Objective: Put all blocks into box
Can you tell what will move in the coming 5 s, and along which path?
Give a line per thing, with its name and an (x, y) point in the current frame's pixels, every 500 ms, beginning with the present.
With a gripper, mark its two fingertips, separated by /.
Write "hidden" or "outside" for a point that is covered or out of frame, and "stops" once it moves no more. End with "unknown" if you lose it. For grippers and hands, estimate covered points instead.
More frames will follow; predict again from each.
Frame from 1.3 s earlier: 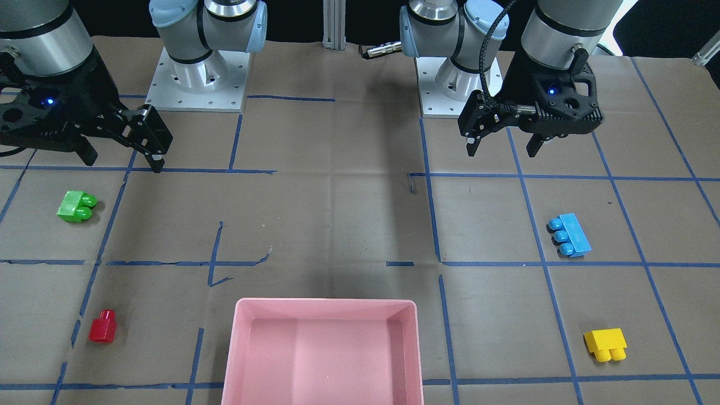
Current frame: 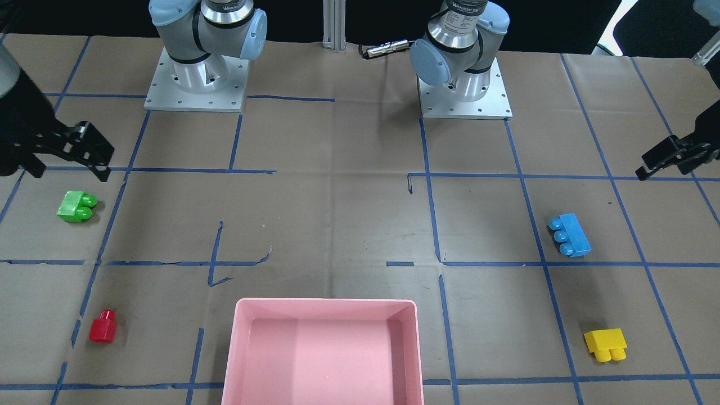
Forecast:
green block: (78, 206) (78, 206) (78, 206) (78, 206) (78, 206) (78, 206) (77, 207) (76, 208) (67, 207) (42, 204) (18, 200)
blue block: (569, 235) (569, 235) (569, 235) (569, 235) (569, 235) (569, 235) (572, 231) (575, 227) (571, 234) (551, 264) (532, 294)
robot's left gripper: (678, 171)/(638, 177) (633, 214)/(594, 217) (609, 234)/(572, 238) (601, 244)/(566, 248) (593, 243)/(559, 247) (587, 244)/(559, 246) (574, 243)/(563, 244) (573, 242)/(567, 242) (604, 236)/(597, 236) (640, 241)/(633, 242) (604, 306)/(595, 307)
robot's right gripper: (109, 177)/(49, 173) (51, 181)/outside (59, 195)/(11, 193) (74, 200)/(31, 197) (84, 205)/(44, 203) (91, 208)/(52, 207) (96, 206)/(59, 205) (97, 205)/(64, 203) (84, 205)/(58, 204) (33, 195)/(1, 192) (6, 183)/outside

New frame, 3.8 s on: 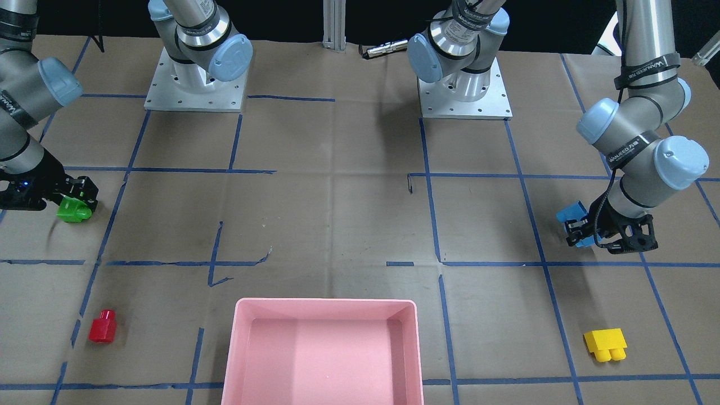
green block: (75, 208) (51, 205) (26, 201) (1, 198) (65, 216) (122, 234) (168, 255) (214, 276) (259, 304) (281, 339) (294, 376)
blue block: (577, 224) (558, 254) (538, 284) (519, 314) (446, 330) (397, 347) (394, 367) (390, 386) (389, 393) stops
robot's left gripper: (587, 239)/(581, 240) (635, 233)/(628, 234) (625, 281)/(617, 282) (522, 341)/(512, 342) (405, 363)/(396, 365) (402, 369)/(393, 370) (402, 373)/(373, 377) (426, 374)/(372, 383) (534, 368)/(476, 376) (649, 346)/(591, 347) (699, 333)/(645, 325)
robot's right gripper: (92, 205)/(65, 204) (49, 202)/(20, 199) (9, 181)/outside (20, 194)/outside (81, 209)/(42, 218) (156, 223)/(121, 237) (209, 252)/(173, 267) (240, 265)/(205, 281) (307, 310)/(271, 329) (338, 334)/(295, 359) (320, 337)/(262, 367)

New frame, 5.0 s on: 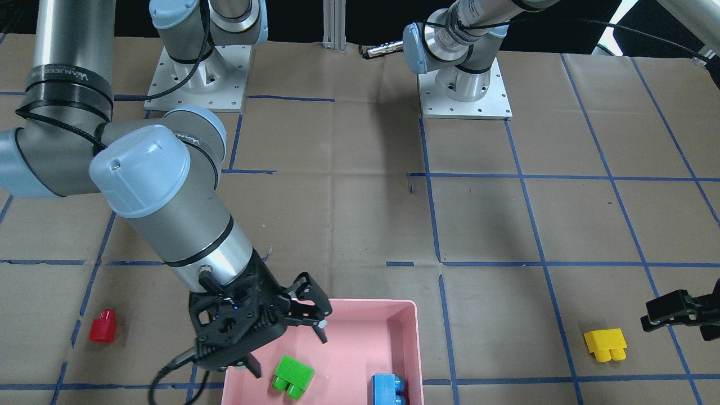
red block: (103, 326) (103, 326) (103, 326) (103, 326) (103, 326) (103, 326) (102, 326) (101, 325) (103, 285) (106, 245) (181, 288)
yellow block: (605, 344) (605, 344) (605, 344) (605, 344) (605, 344) (605, 344) (605, 344) (605, 344) (611, 345) (616, 347) (650, 344)
robot's left gripper: (699, 333)/(645, 325) (695, 332)/(645, 297) (686, 337)/(655, 288) (660, 351)/(634, 304) (634, 352)/(611, 309) (625, 355)/(603, 313) (619, 358)/(597, 316) (616, 360)/(595, 318) (610, 355)/(596, 326) (625, 361)/(610, 333) (678, 369)/(653, 339)
robot's right gripper: (320, 337)/(262, 367) (165, 302)/(94, 314) (78, 289)/(15, 286) (88, 303)/(37, 297) (104, 326)/(58, 320) (114, 336)/(68, 332) (119, 333)/(80, 330) (115, 326)/(97, 325) (110, 311)/(93, 309) (122, 252)/(105, 250) (192, 249)/(175, 251)

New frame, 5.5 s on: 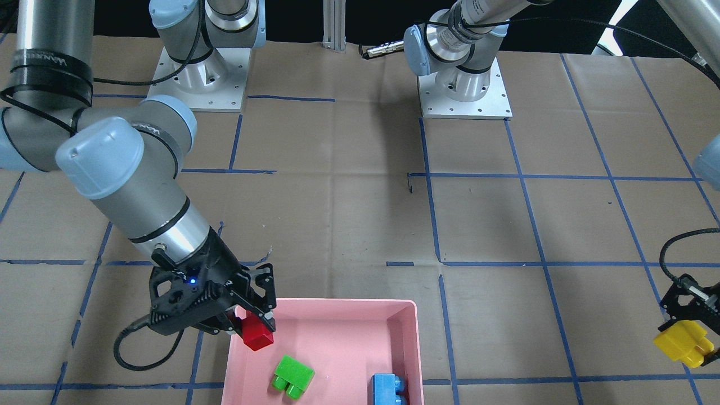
yellow block: (684, 342) (612, 346) (536, 350) (453, 354) (370, 358) (358, 365) (351, 363) stops
robot's left gripper: (698, 359)/(663, 329) (643, 355)/(605, 336) (536, 343)/(501, 341) (427, 334)/(394, 342) (384, 350)/(352, 360) (380, 356)/(349, 366) (412, 342)/(361, 353) (471, 261)/(416, 265) (505, 180)/(453, 180) (508, 164)/(456, 162) (510, 161)/(457, 160)
robot's right gripper: (268, 322)/(248, 330) (298, 355)/(271, 368) (308, 344)/(252, 373) (250, 314)/(190, 338) (201, 224)/(139, 237) (214, 146)/(159, 150) (217, 135)/(164, 139) (213, 135)/(159, 139) stops

